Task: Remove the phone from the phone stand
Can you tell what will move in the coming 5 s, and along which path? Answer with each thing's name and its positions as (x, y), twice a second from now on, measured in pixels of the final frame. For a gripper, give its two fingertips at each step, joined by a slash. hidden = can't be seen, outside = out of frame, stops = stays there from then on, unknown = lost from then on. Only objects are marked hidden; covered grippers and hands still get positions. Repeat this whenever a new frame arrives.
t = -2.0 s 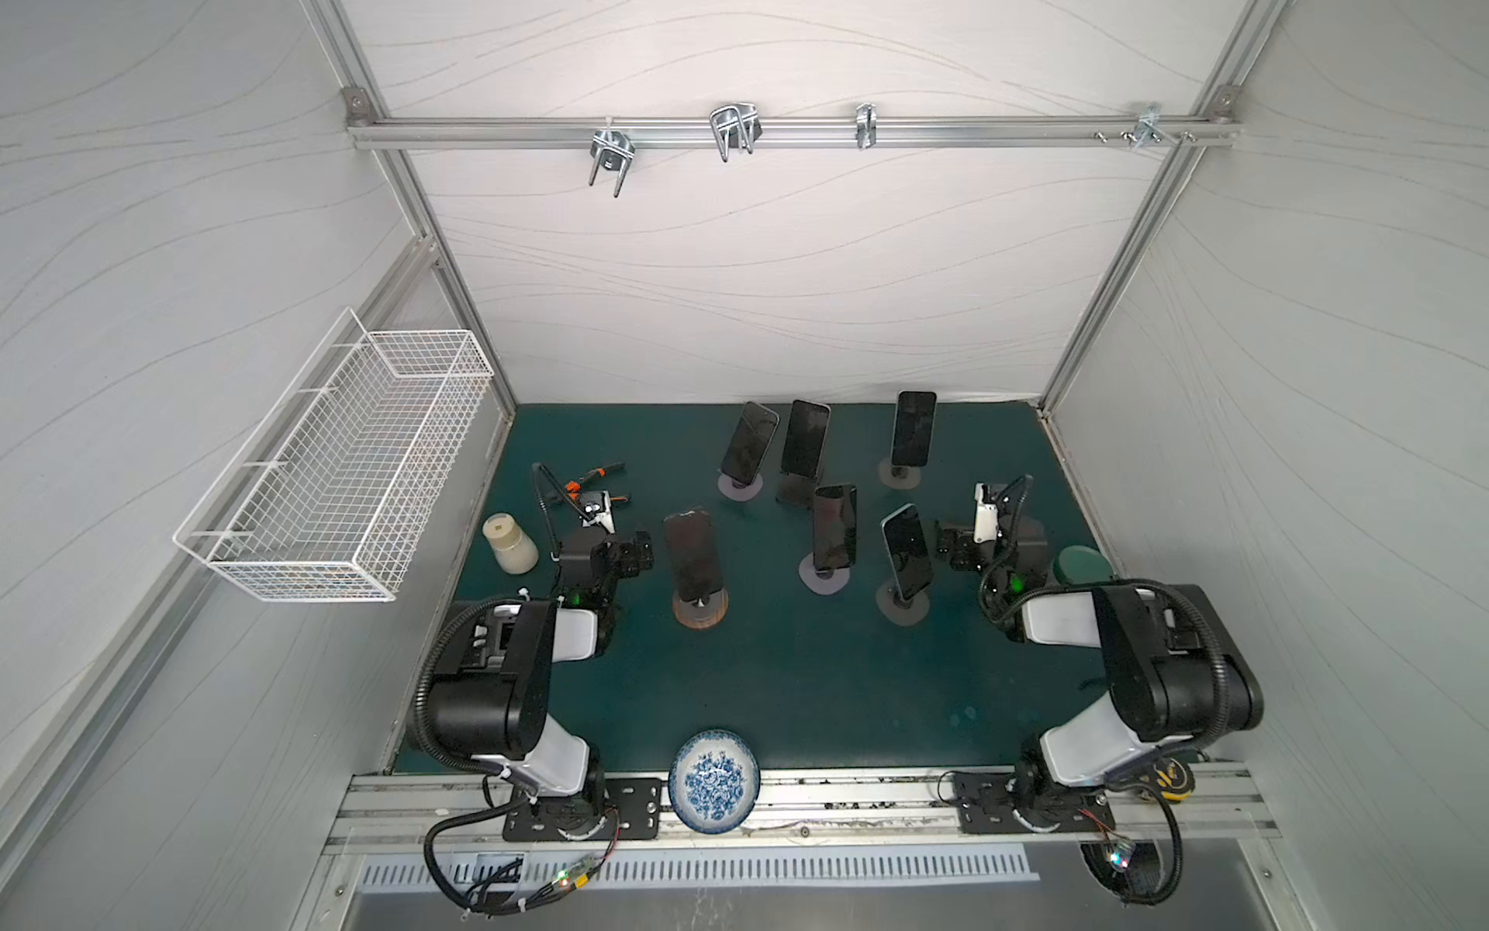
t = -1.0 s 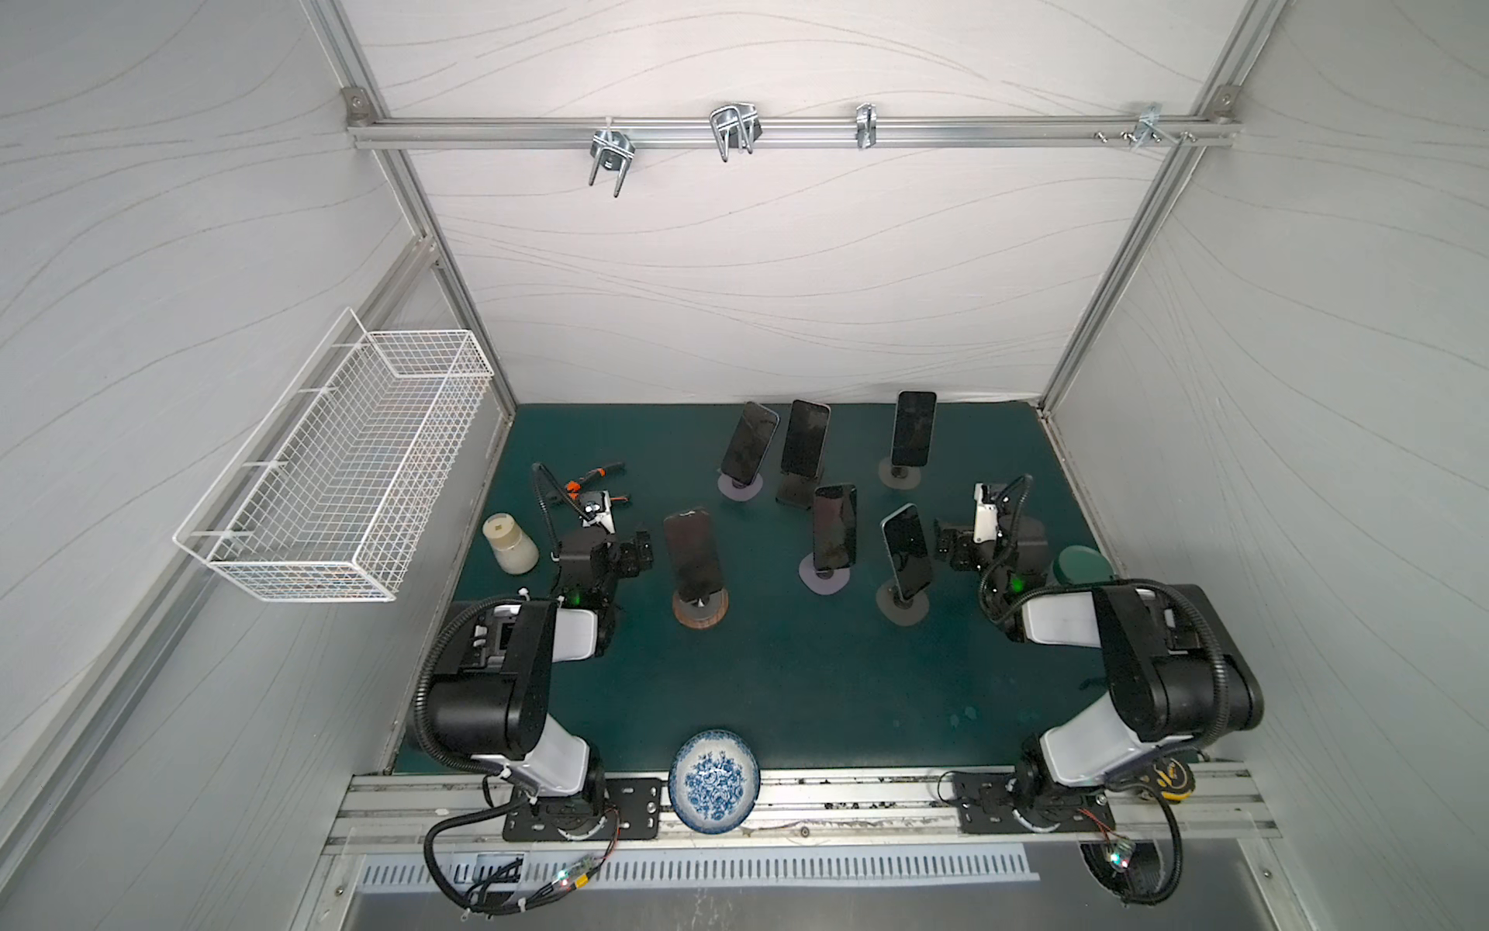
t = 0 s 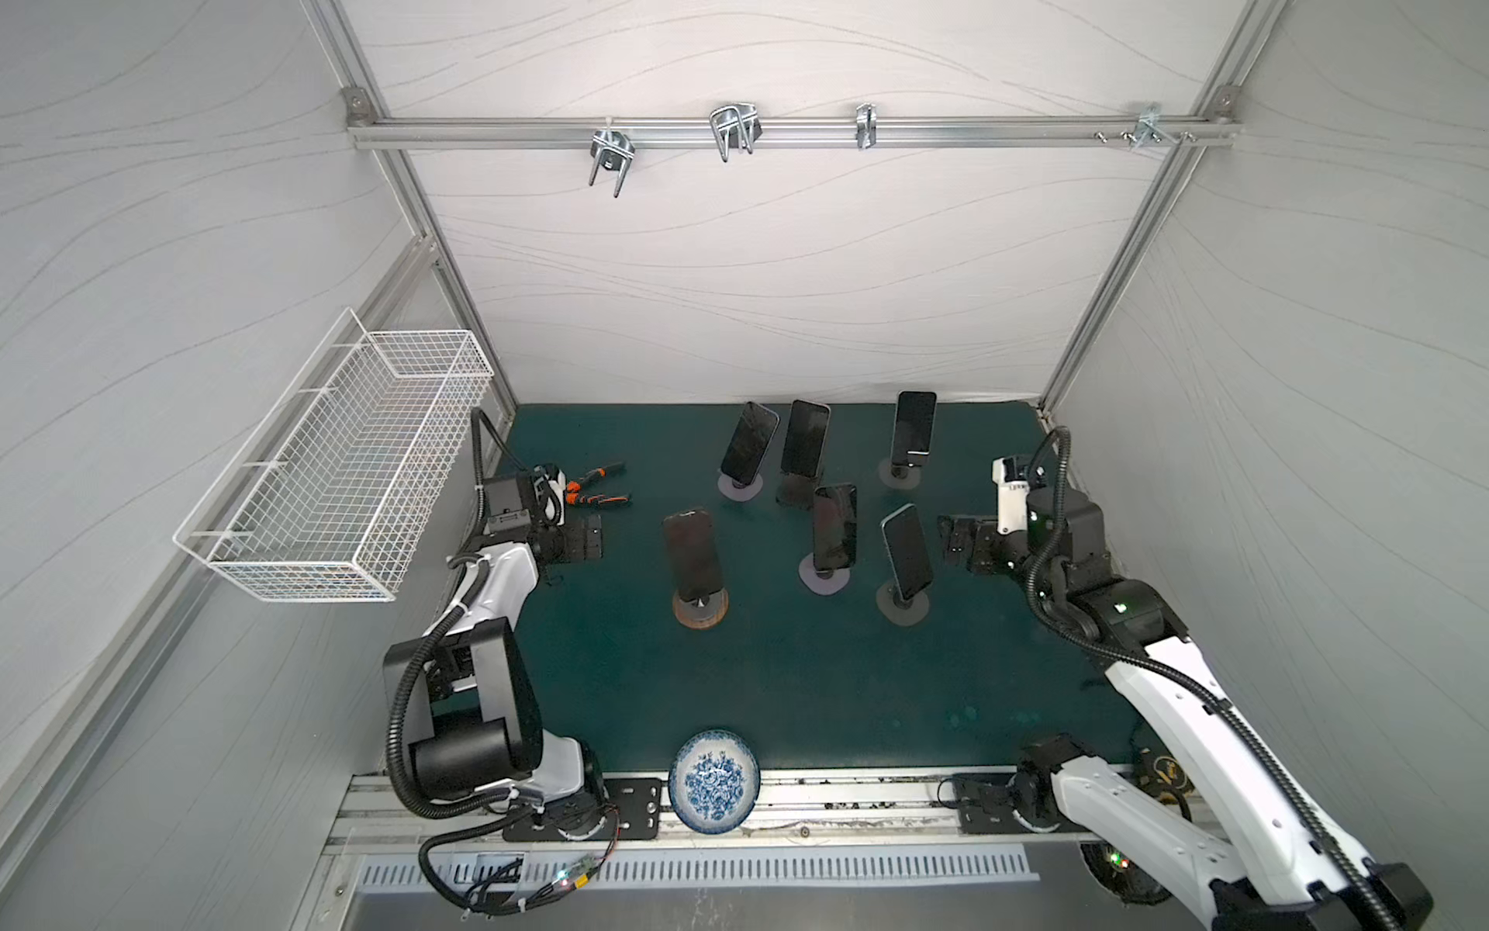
black phone: (905, 552) (905, 552) (906, 552) (907, 553) (902, 562) (872, 602) (843, 641) (838, 692) (845, 713) stops
left gripper: (600, 519)/(598, 554) (607, 540)/(605, 573) (608, 541)/(606, 573) (609, 542)/(607, 573) (609, 542)/(607, 573) (608, 542)/(606, 573) (607, 542)/(605, 573) (607, 557)/(603, 591) (606, 559)/(602, 594) (605, 554)/(601, 589) (610, 546)/(605, 580)
right gripper: (942, 559)/(940, 519) (898, 570)/(884, 528) (894, 563)/(893, 529) (890, 555)/(902, 530) (880, 557)/(904, 539) (849, 595)/(878, 578) (818, 633)/(852, 618) (803, 681)/(836, 663) (803, 704)/(838, 679) (797, 701)/(836, 674) (797, 660)/(835, 640)

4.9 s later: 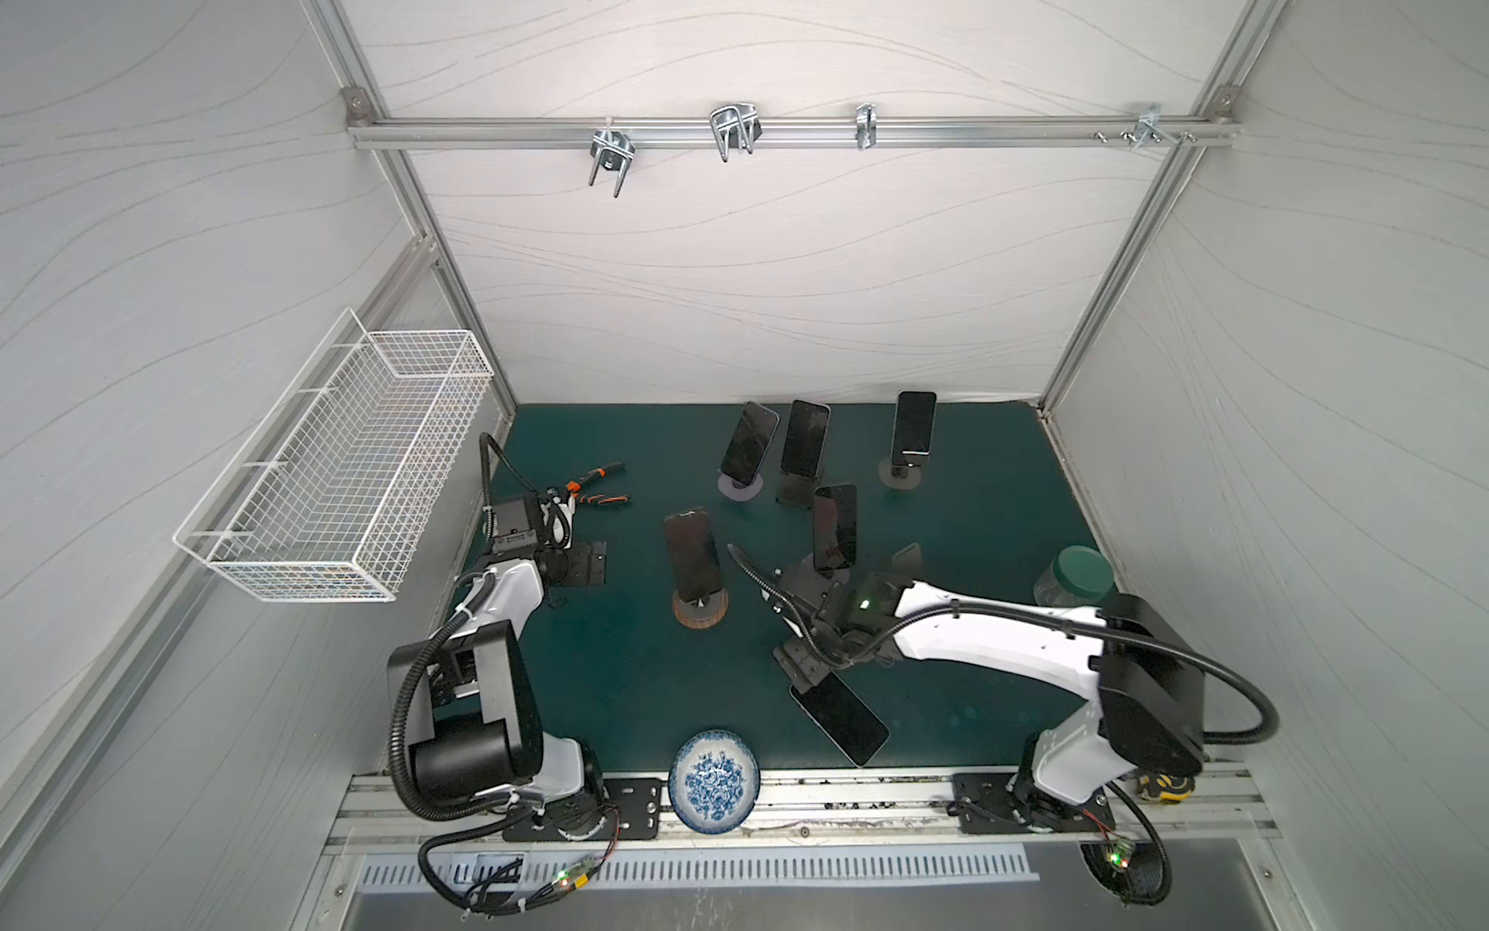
black phone: (833, 528) (833, 528) (830, 528) (828, 528) (825, 530) (822, 531) (827, 523) (848, 568) (872, 626) (883, 664) (888, 676)
right gripper: (791, 684)/(831, 661) (819, 563)/(852, 554) (810, 547)/(847, 541) (801, 530)/(843, 527) (796, 517)/(841, 518) (802, 522)/(842, 523) (805, 518)/(848, 518) (824, 562)/(866, 557) (849, 619)/(887, 607) (856, 659)/(891, 639) (856, 668)/(889, 647)

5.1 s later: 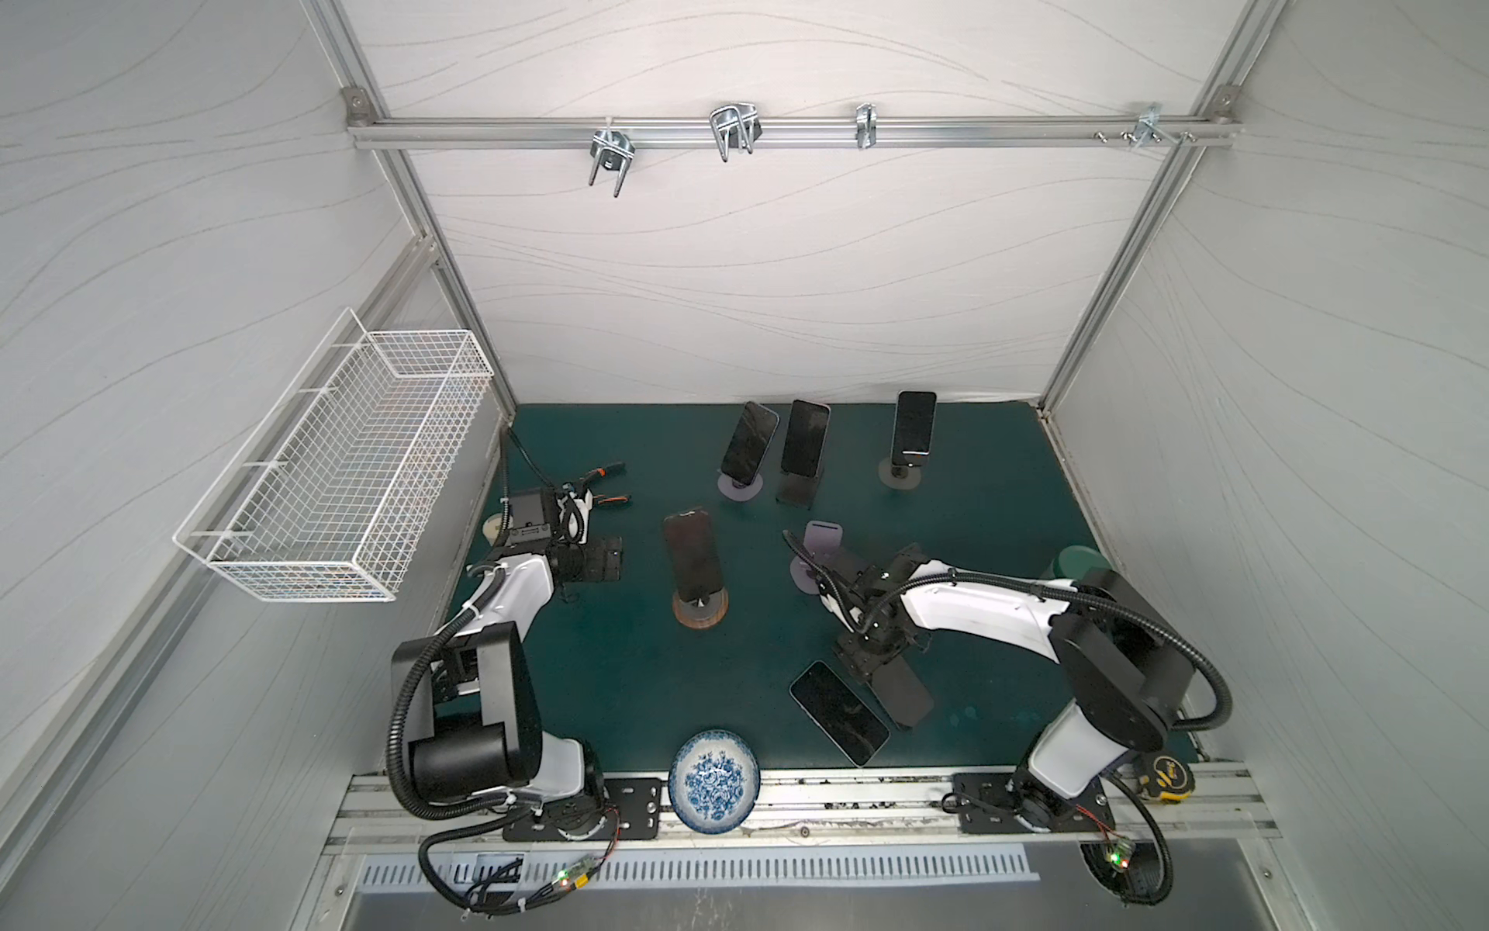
right gripper: (856, 668)/(889, 647) (849, 666)/(884, 645) (841, 666)/(883, 640) (833, 642)/(876, 618) (848, 572)/(892, 559) (892, 481)/(926, 481) (893, 438)/(927, 439) (891, 426)/(930, 428) (891, 418)/(933, 420) (895, 418)/(935, 420) (904, 413)/(947, 416)

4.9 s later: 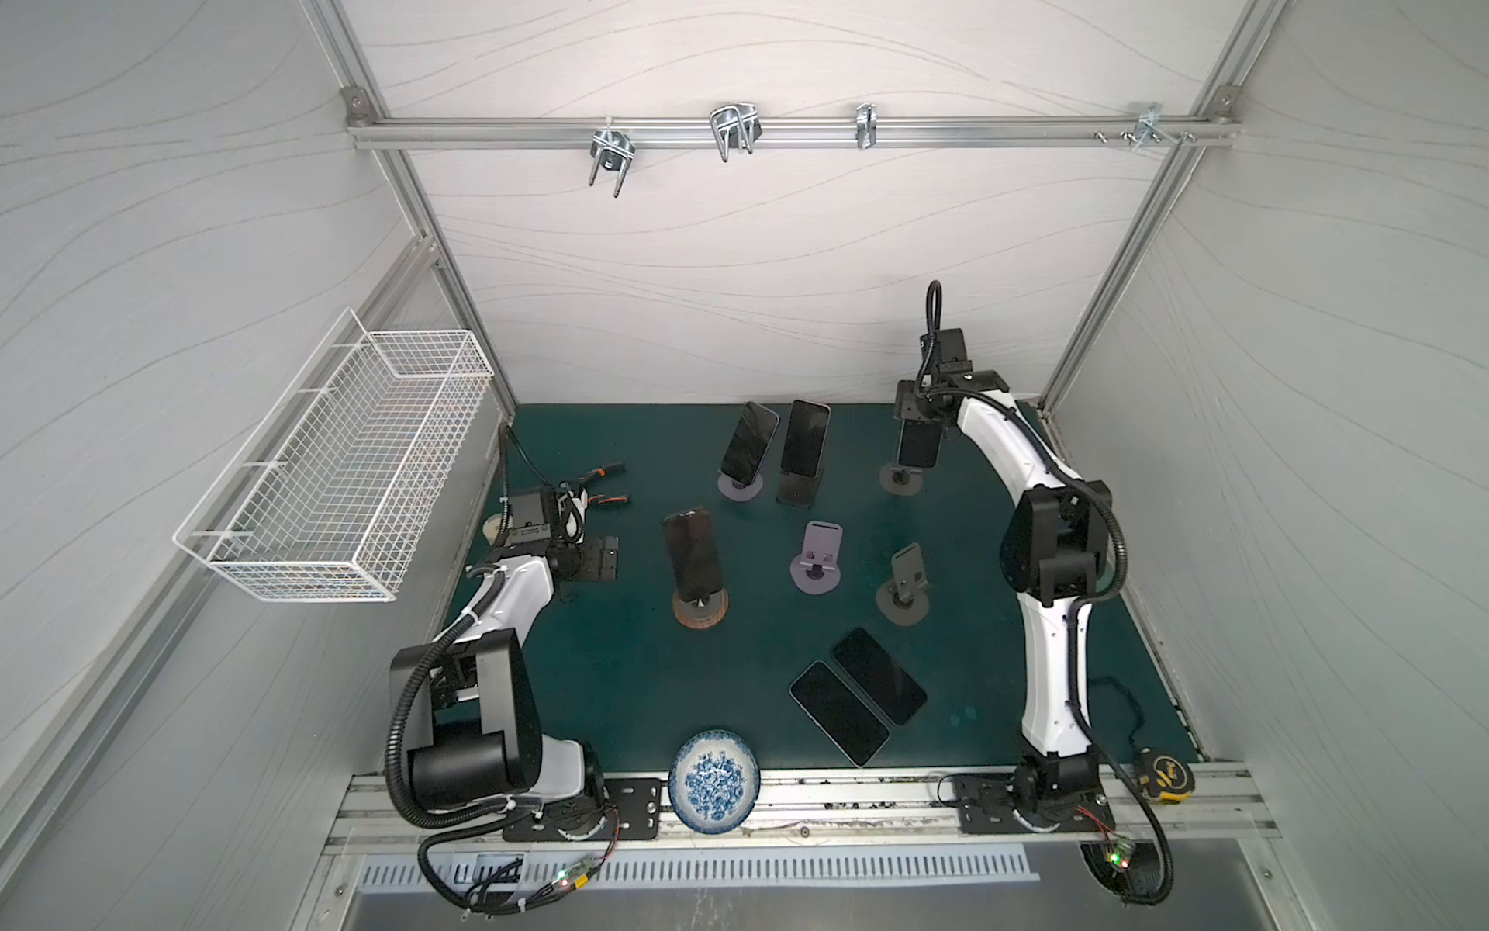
black phone with silver edge: (921, 431) (943, 426) (949, 504) (978, 569) (978, 617) (970, 634) stops
right gripper: (900, 414)/(942, 417) (920, 408)/(966, 412) (923, 485)/(972, 488) (952, 545)/(1003, 551) (957, 588)/(1006, 597) (951, 603)/(998, 614) stops

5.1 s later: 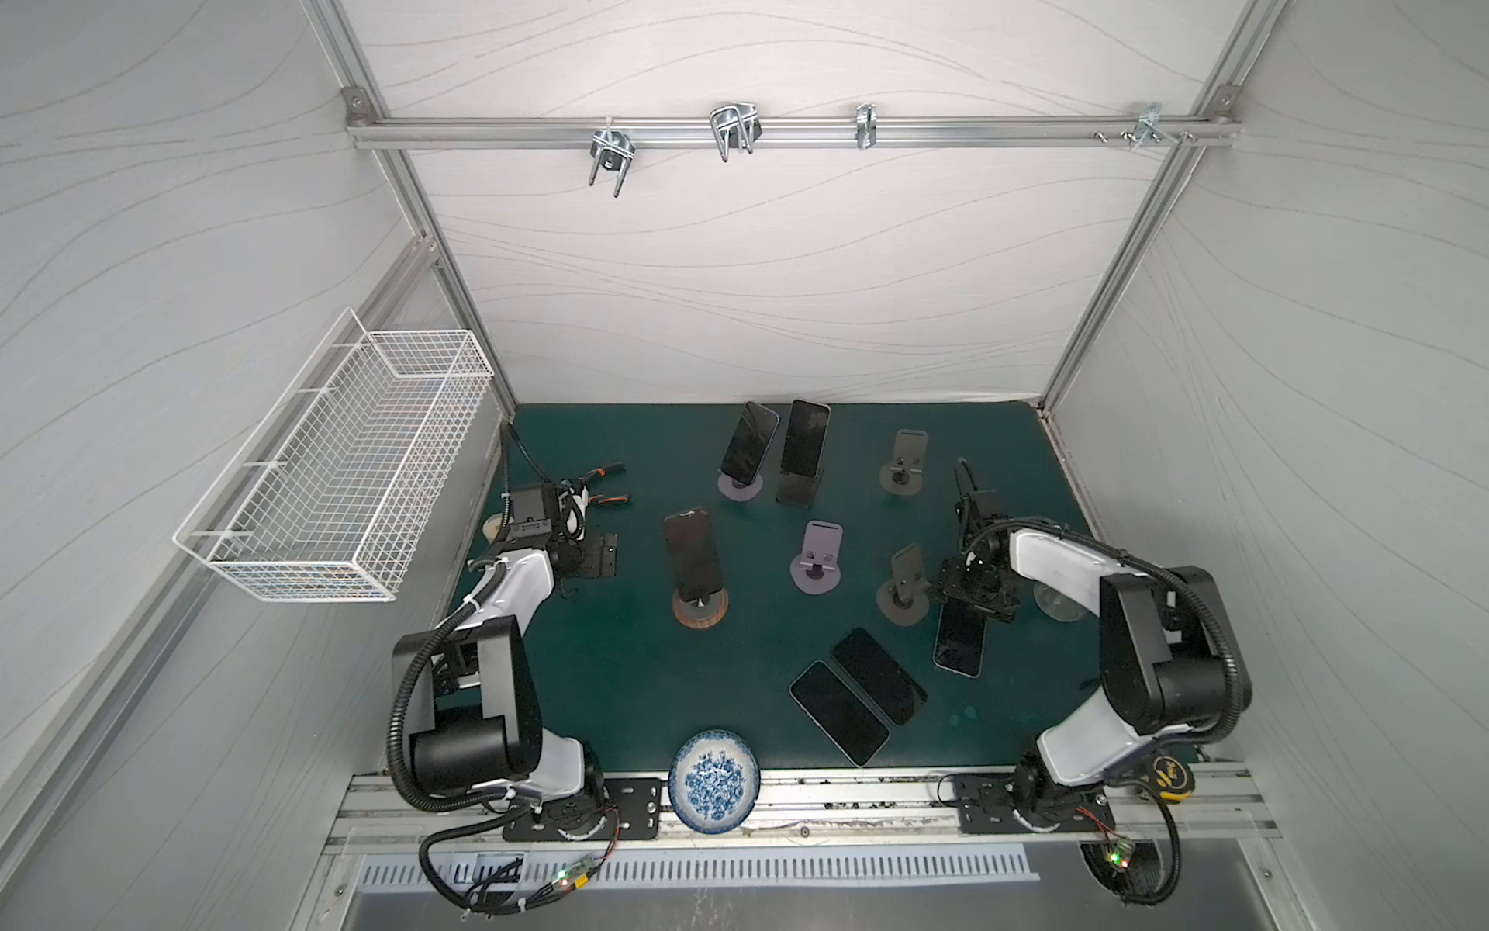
right gripper: (940, 598)/(989, 607) (928, 594)/(975, 596) (930, 594)/(983, 598) (909, 577)/(956, 580) (882, 557)/(921, 558) (807, 560)/(839, 555) (698, 582)/(728, 570) (658, 568)/(707, 554) (656, 573)/(707, 554) (663, 565)/(709, 550) (668, 559)/(710, 547)

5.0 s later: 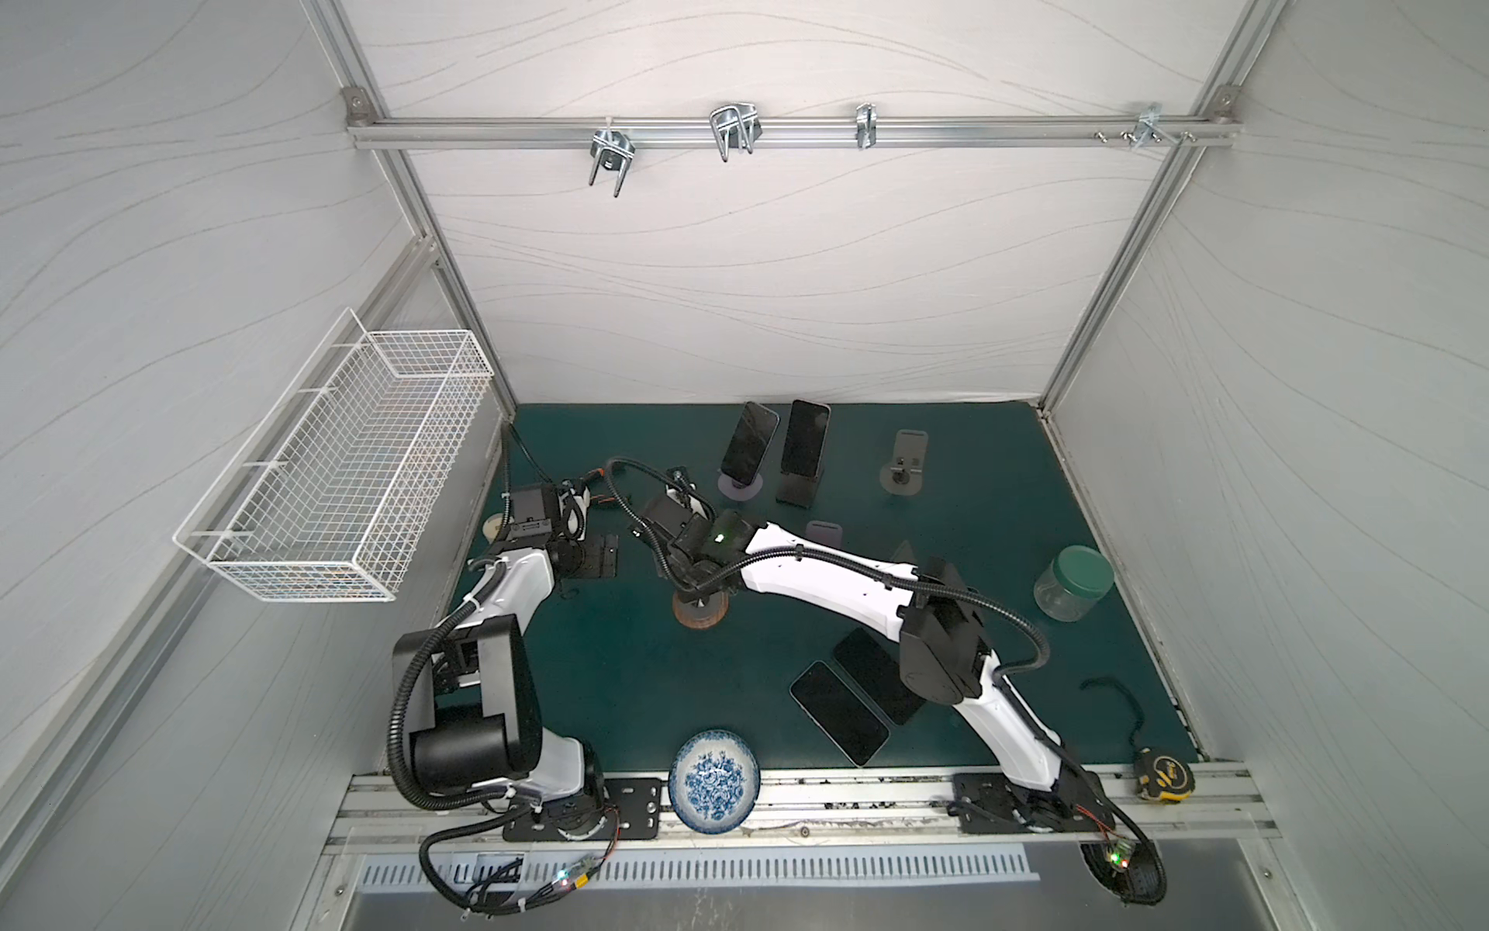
black phone: (691, 556) (701, 555) (740, 593) (770, 614) (773, 624) (776, 633) stops
right gripper: (668, 559)/(710, 547) (675, 559)/(719, 544) (712, 596)/(752, 575) (742, 617)/(782, 596) (744, 626)/(783, 604) (746, 636)/(784, 613) stops

